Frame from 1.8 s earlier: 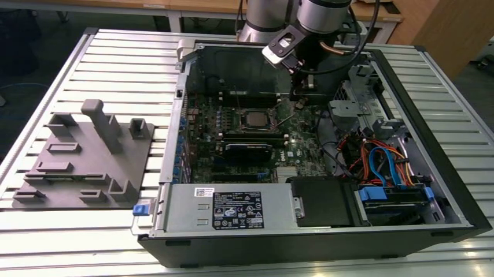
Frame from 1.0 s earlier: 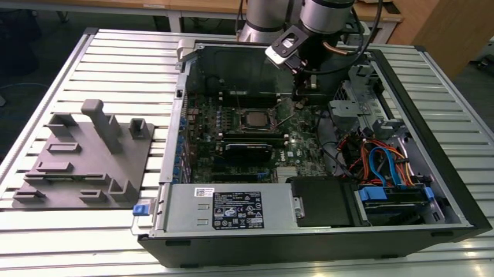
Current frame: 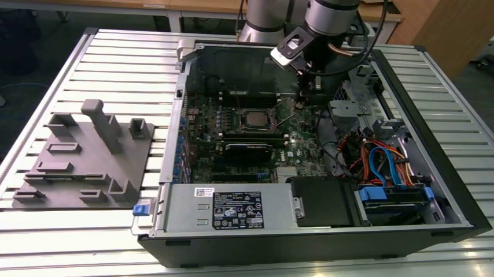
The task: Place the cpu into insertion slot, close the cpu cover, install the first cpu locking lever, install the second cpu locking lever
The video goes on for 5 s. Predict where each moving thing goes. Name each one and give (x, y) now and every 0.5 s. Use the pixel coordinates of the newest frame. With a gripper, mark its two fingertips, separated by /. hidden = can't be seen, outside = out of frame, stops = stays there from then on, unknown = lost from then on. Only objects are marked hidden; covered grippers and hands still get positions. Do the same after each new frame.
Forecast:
gripper: (298, 106)/(298, 106) (299, 108)/(299, 108) (299, 110)/(299, 110) (298, 111)/(298, 111) (296, 111)/(296, 111) (294, 111)/(294, 111) (294, 111)/(294, 111) (294, 111)/(294, 111) (292, 111)/(292, 111) (289, 111)/(289, 111) (288, 111)/(288, 111)

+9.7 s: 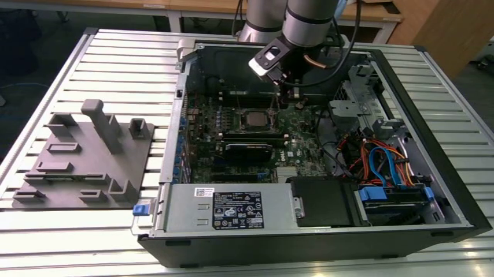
metal CPU locking lever: (273, 117) (272, 117) (271, 117) (271, 117) (271, 117) (270, 117) (269, 117) (269, 117) (267, 117) (265, 118) (262, 119)
gripper: (281, 113)/(281, 112) (279, 113)/(279, 113) (278, 113)/(278, 113) (277, 113)/(277, 113) (277, 113)/(277, 113) (276, 113)/(276, 113) (275, 114)/(275, 113) (273, 114)/(273, 114) (271, 115)/(271, 114) (265, 116)/(265, 116) (258, 117)/(258, 117)

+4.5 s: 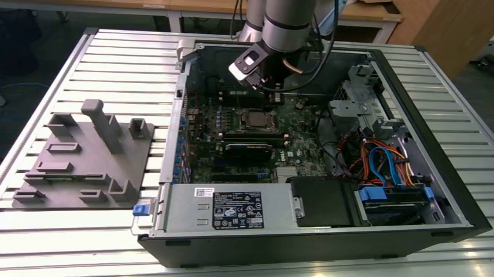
metal CPU locking lever: (265, 118) (262, 119) (260, 119) (259, 120) (259, 120) (259, 120) (258, 121) (258, 123) (257, 124) stops
gripper: (265, 116)/(265, 116) (258, 117)/(258, 117) (253, 118)/(253, 118) (253, 118)/(253, 118) (252, 118)/(252, 118) (252, 119)/(252, 119) (250, 120)/(250, 120) (246, 120)/(246, 120) stops

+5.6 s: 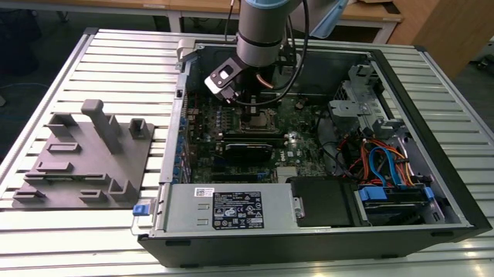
gripper: (245, 125)/(245, 125) (245, 124)/(245, 124) (245, 124)/(245, 123) (245, 125)/(245, 125) (245, 125)/(245, 125) (245, 124)/(245, 124) (246, 124)/(246, 124) (252, 124)/(252, 124) (256, 124)/(256, 124) stops

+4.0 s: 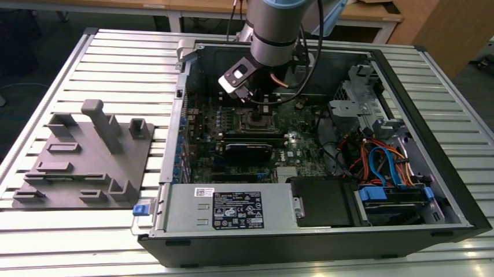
gripper: (256, 124)/(256, 124) (257, 124)/(257, 124) (257, 123)/(257, 123) (257, 122)/(257, 122) (257, 122)/(257, 122) (257, 122)/(257, 122) (258, 121)/(257, 121) (258, 119)/(258, 119) (258, 117)/(258, 117) (259, 114)/(259, 114) (259, 113)/(259, 113)

